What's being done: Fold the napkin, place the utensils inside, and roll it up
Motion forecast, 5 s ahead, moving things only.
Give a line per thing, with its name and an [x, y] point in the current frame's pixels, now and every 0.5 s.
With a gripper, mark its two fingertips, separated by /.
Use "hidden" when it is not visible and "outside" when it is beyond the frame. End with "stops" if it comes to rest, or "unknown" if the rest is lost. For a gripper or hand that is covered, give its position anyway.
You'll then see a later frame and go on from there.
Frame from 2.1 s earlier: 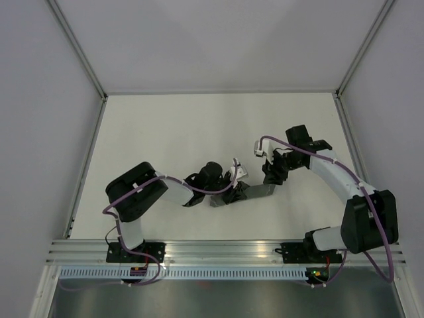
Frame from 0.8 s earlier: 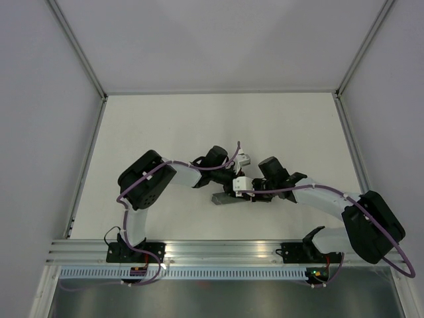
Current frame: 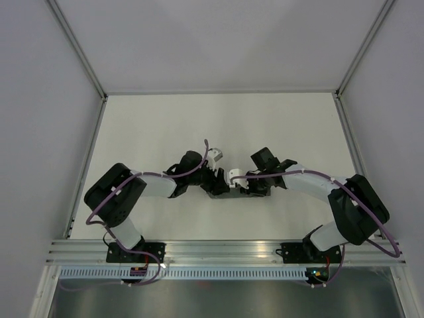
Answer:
rolled gray napkin: [240, 192] [239, 191] [240, 189] [240, 189] [240, 189] [240, 189] [240, 188] [242, 187] [245, 186] [248, 184] [249, 175]
robot's left gripper: [220, 182]/[228, 188] [192, 168]/[205, 173] [217, 169]/[228, 184] [236, 186]/[241, 204] [241, 184]/[244, 202] [243, 184]/[246, 200] [243, 184]/[246, 197] [244, 185]/[246, 195] [245, 187]/[246, 193] [248, 182]/[250, 187] [248, 170]/[252, 173]
robot's right gripper: [249, 195]/[248, 191] [249, 194]/[248, 190] [249, 193]/[248, 189] [248, 192]/[248, 189] [249, 192]/[248, 189] [249, 192]/[249, 189] [249, 192]/[249, 190] [251, 192]/[251, 191] [252, 186]/[252, 182] [263, 155]/[266, 150] [277, 144]/[281, 139]

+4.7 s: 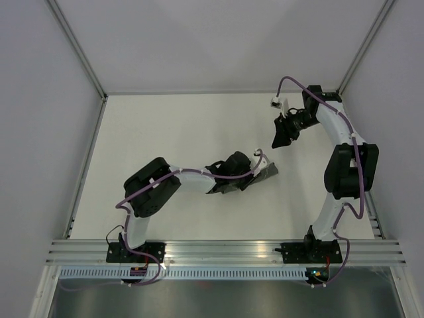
rolled gray napkin: [250, 180] [248, 170] [246, 161] stops
robot's left gripper: [249, 178]/[252, 182] [246, 165]/[251, 167] [246, 162]/[250, 162] [245, 162]/[250, 161] [245, 162]/[254, 161] [242, 163]/[252, 162] stops
robot's right gripper: [272, 146]/[275, 141] [278, 143]/[283, 138] [277, 153]/[282, 150] [258, 159]/[263, 158] [255, 153]/[261, 153] [255, 152]/[260, 151] [254, 148]/[260, 147] [249, 142]/[255, 142] [245, 147]/[252, 146] stops

